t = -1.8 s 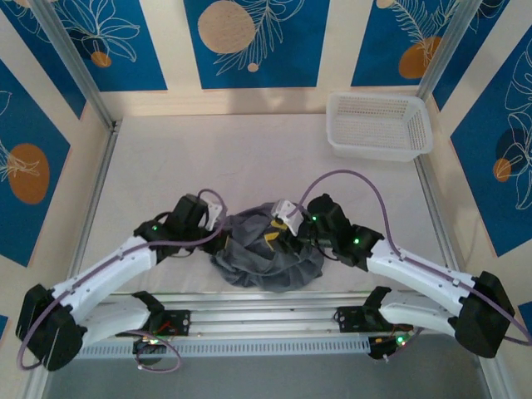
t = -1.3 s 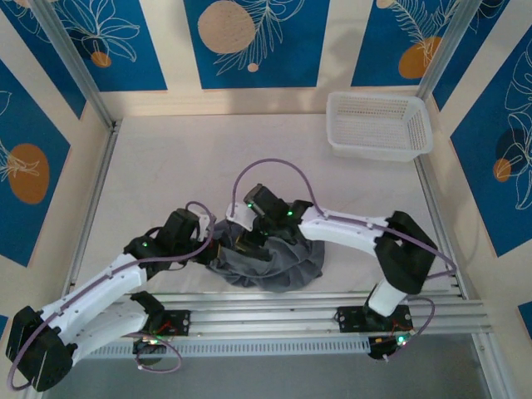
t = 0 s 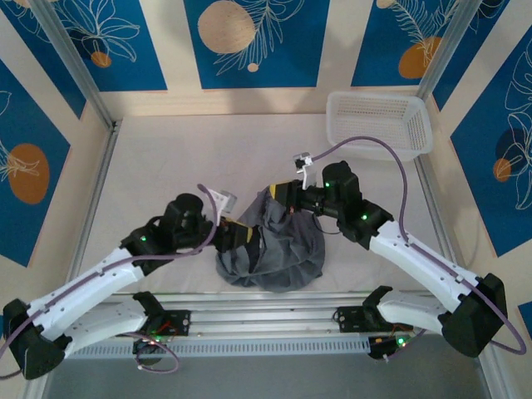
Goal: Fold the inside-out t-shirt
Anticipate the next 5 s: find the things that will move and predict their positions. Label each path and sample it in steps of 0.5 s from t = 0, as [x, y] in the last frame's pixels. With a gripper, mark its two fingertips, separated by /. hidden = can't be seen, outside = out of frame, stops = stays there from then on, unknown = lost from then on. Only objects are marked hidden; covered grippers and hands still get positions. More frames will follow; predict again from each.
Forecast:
gray t-shirt: [273, 245] [273, 245] [270, 245] [269, 247] [270, 248] [271, 250] [276, 254] [282, 259] stops
robot's left gripper: [244, 227]/[251, 231] [255, 227]/[275, 229] [259, 212]/[260, 212] [253, 227]/[254, 228] [218, 213]/[234, 219] [226, 221]/[245, 223] [248, 251]/[248, 251] [251, 246]/[251, 246] [231, 217]/[245, 223] [241, 212]/[260, 218] [263, 233]/[264, 233]
robot's right gripper: [272, 187]/[272, 187] [266, 189]/[266, 189] [277, 193]/[287, 190] [265, 209]/[276, 204] [261, 227]/[279, 229] [300, 259]/[301, 259] [280, 225]/[293, 230] [278, 237]/[278, 237] [278, 194]/[278, 194] [271, 215]/[271, 215] [287, 242]/[288, 242]

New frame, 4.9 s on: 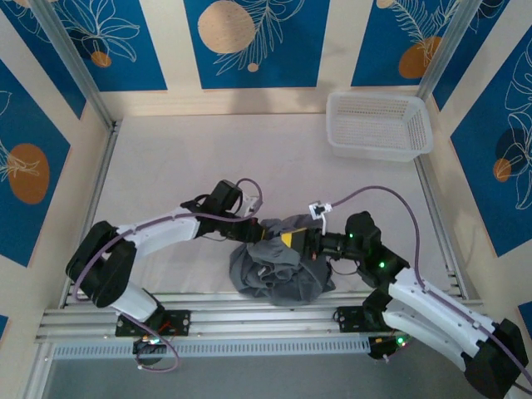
robot's left gripper: [263, 236]/[263, 236] [257, 204]/[257, 204] [253, 212]/[253, 212] [239, 210]/[244, 210] [238, 227]/[245, 228] [264, 225]/[265, 225] [257, 211]/[257, 211] [261, 211]/[261, 211] [258, 211]/[258, 211] [232, 198]/[239, 197] [254, 229]/[261, 236]
robot's right gripper: [283, 236]/[283, 236] [297, 263]/[305, 264] [264, 230]/[280, 219] [273, 211]/[274, 211] [271, 217]/[271, 217] [272, 217]/[272, 217] [298, 220]/[300, 221] [286, 231]/[293, 220] [279, 223]/[279, 222] [280, 215]/[281, 215] [274, 204]/[275, 204]

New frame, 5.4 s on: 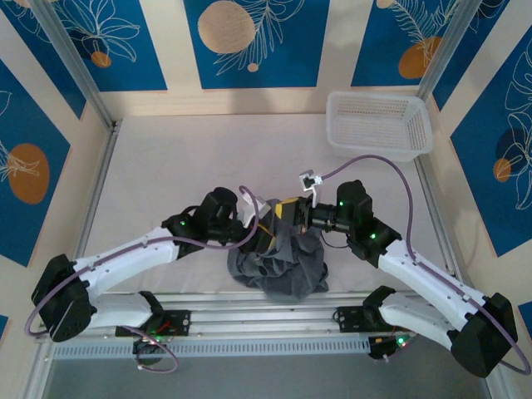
gray t-shirt: [278, 251] [279, 250] [277, 252] [275, 254] [275, 254] [275, 253] [274, 245] [275, 230] [280, 230] stops
robot's left gripper: [269, 234]/[274, 239] [257, 222]/[257, 222] [234, 194]/[234, 194] [231, 195]/[231, 195] [231, 195]/[231, 195] [231, 196]/[232, 196] [223, 191]/[223, 191] [232, 134]/[237, 134] [232, 191]/[250, 195] [231, 247]/[247, 248] [243, 241]/[257, 246]
robot's right gripper: [275, 206]/[275, 206] [289, 196]/[289, 196] [274, 209]/[279, 205] [244, 218]/[258, 203] [235, 214]/[244, 206] [242, 207]/[255, 198] [286, 217]/[292, 214] [313, 148]/[315, 149] [295, 187]/[310, 188] [263, 260]/[272, 259] [258, 216]/[259, 216]

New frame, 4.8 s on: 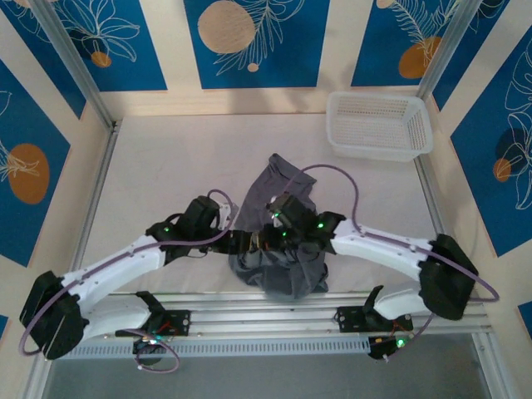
robot's left gripper: [236, 241]/[250, 243] [253, 238]/[259, 240] [261, 216]/[261, 216] [255, 212]/[255, 212] [247, 211]/[247, 211] [228, 199]/[228, 199] [227, 212]/[236, 212] [262, 228]/[269, 230] [242, 203]/[242, 203] [241, 212]/[241, 212] [237, 214]/[238, 214]
robot's right gripper: [261, 241]/[261, 241] [257, 213]/[257, 213] [271, 245]/[283, 239] [272, 235]/[277, 230] [273, 236]/[289, 223] [272, 231]/[273, 231] [280, 218]/[280, 218] [278, 219]/[278, 219] [308, 241]/[312, 241] [279, 217]/[291, 210] [262, 217]/[262, 216]

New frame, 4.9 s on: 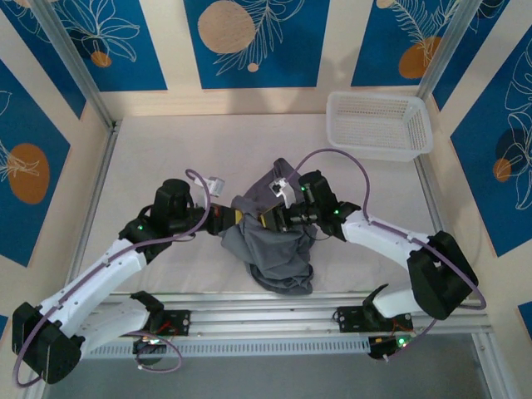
robot's left gripper: [240, 214]/[240, 214] [221, 218]/[229, 218] [221, 206]/[236, 207] [237, 204]/[238, 204] [242, 208]/[242, 208] [240, 211]/[241, 211] [235, 208]/[242, 208] [222, 206]/[228, 208] [250, 212]/[256, 212] [251, 204]/[251, 204] [257, 207]/[257, 207]
robot's right gripper: [261, 218]/[263, 216] [273, 201]/[273, 201] [271, 206]/[272, 206] [285, 220]/[285, 219] [258, 223]/[267, 209] [254, 218]/[261, 211] [260, 202]/[260, 202] [264, 203]/[264, 203] [261, 207]/[261, 207] [285, 220]/[289, 221] [263, 228]/[271, 213]

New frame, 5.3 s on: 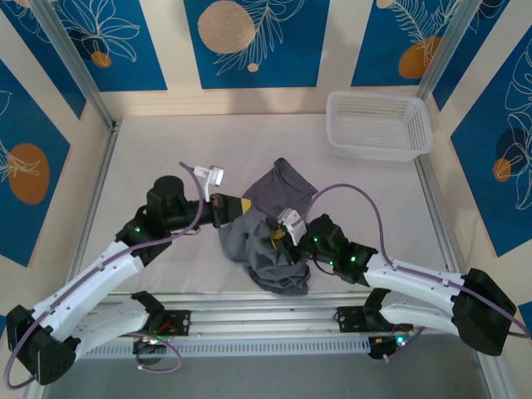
robot's left gripper: [249, 202]/[249, 202] [250, 197]/[250, 197] [248, 199]/[248, 199] [228, 200]/[237, 202] [234, 217]/[248, 229] [246, 208]/[250, 212] [253, 211]/[253, 211] [258, 210]/[258, 210] [257, 210]/[257, 210] [255, 212]/[255, 212] [235, 213]/[235, 213]
robot's right gripper: [272, 236]/[272, 235] [268, 235]/[274, 224] [256, 220]/[258, 217] [265, 216]/[266, 215] [265, 216]/[265, 216] [262, 221]/[262, 221] [273, 232]/[278, 226] [256, 237]/[265, 223] [258, 242]/[266, 225] [265, 247]/[273, 231] [267, 236]/[267, 235]

